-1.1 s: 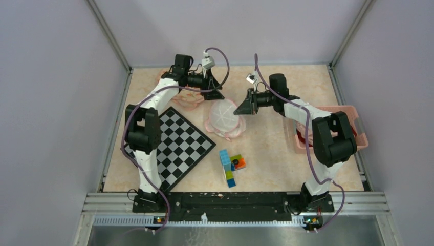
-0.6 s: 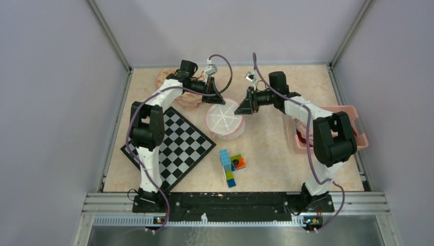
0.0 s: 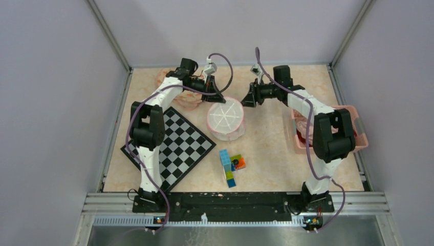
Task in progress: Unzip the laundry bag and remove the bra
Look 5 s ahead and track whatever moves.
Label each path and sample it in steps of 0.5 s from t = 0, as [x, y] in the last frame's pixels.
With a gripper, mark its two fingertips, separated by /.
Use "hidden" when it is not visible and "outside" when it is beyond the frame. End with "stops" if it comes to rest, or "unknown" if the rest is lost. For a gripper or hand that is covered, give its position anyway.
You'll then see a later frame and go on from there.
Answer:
robot's left gripper: [226, 101]/[226, 101] [225, 103]/[225, 103] [224, 105]/[224, 105] [224, 107]/[224, 107] [223, 107]/[223, 107] [223, 108]/[223, 108] [228, 106]/[228, 106] [229, 112]/[229, 112] [227, 113]/[228, 114] [226, 108]/[229, 114] [227, 107]/[227, 117]
robot's right gripper: [239, 105]/[242, 102] [231, 120]/[233, 117] [232, 109]/[232, 109] [229, 115]/[232, 110] [231, 118]/[232, 116] [234, 109]/[234, 109] [232, 111]/[232, 111] [232, 110]/[232, 110] [234, 108]/[238, 106] [238, 105]/[242, 103] [238, 104]/[242, 102]

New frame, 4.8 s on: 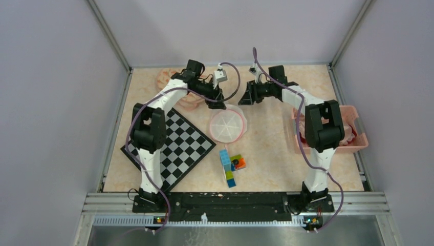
round white mesh laundry bag with pink trim: [228, 124] [228, 125] [227, 122] [227, 121] [227, 121] [230, 108] [237, 96] stops
robot's left gripper: [224, 99]/[227, 109] [231, 121]/[229, 129] [231, 119]/[230, 128] [219, 89]/[223, 98] [192, 84]/[202, 89] [187, 81]/[198, 87] [187, 81]/[198, 87] [187, 81]/[198, 87] [187, 75]/[198, 80] [166, 73]/[180, 74] [150, 99]/[164, 96]
robot's right gripper: [238, 104]/[242, 102] [237, 105]/[241, 104] [240, 109]/[244, 107] [241, 109]/[245, 105] [224, 129]/[227, 124] [226, 117]/[230, 113] [233, 107]/[237, 104] [231, 99]/[236, 95] [245, 88]/[254, 83] [293, 84]/[305, 83] [313, 94]/[325, 96]

